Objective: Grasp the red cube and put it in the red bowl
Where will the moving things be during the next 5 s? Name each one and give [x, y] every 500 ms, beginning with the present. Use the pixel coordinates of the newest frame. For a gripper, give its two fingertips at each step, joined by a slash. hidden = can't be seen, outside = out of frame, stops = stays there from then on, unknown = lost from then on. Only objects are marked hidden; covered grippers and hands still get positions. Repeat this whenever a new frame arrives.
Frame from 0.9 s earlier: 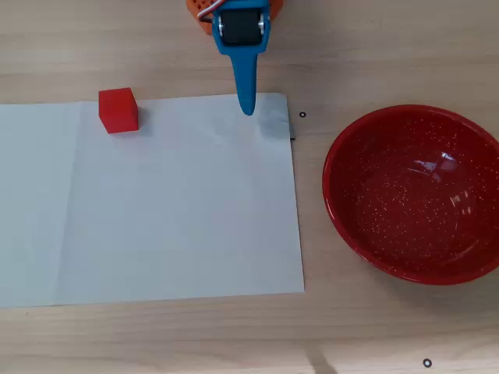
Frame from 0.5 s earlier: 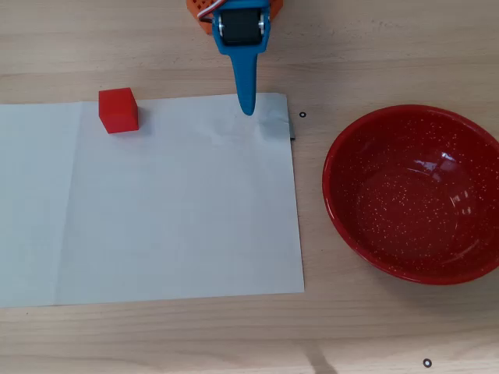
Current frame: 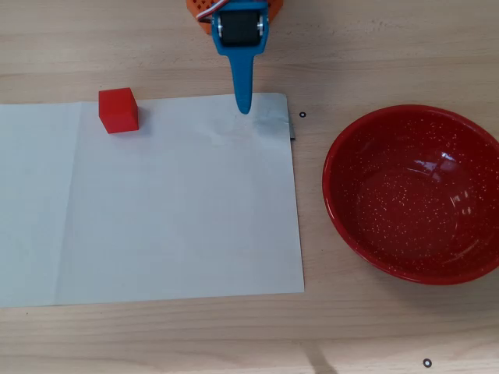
red cube: [119, 111] [119, 111] [119, 111] [119, 111] [119, 111] [119, 111] [119, 111] [119, 111] [119, 111] [121, 116] [115, 90]
blue gripper: [245, 113]/[244, 108] [218, 75]/[219, 70] [186, 42]/[188, 37] [138, 47]/[143, 36] [111, 83]/[113, 49] [117, 114]/[114, 63] [122, 145]/[116, 76] [122, 156]/[117, 86] [122, 168]/[116, 97] [119, 142]/[116, 104] [115, 117]/[111, 79]

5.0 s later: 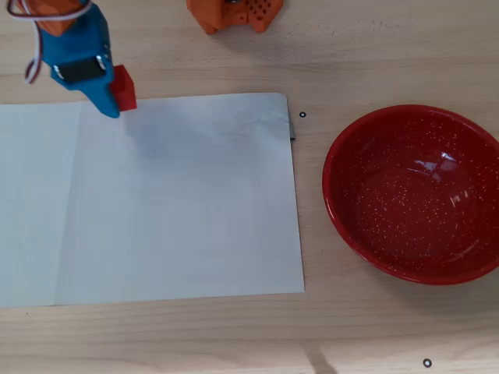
red cube: [115, 90] [108, 81] [235, 83] [383, 72] [419, 133] [421, 194] [412, 217] stops
blue gripper: [115, 117]/[111, 79] [104, 114]/[102, 72] [239, 118]/[230, 73] [394, 106]/[362, 61] [433, 163]/[398, 125] [434, 164]/[410, 143] [368, 97]/[360, 89] [287, 68]/[285, 63] [243, 93]/[243, 87] [246, 120]/[246, 114] [245, 115]/[244, 110]

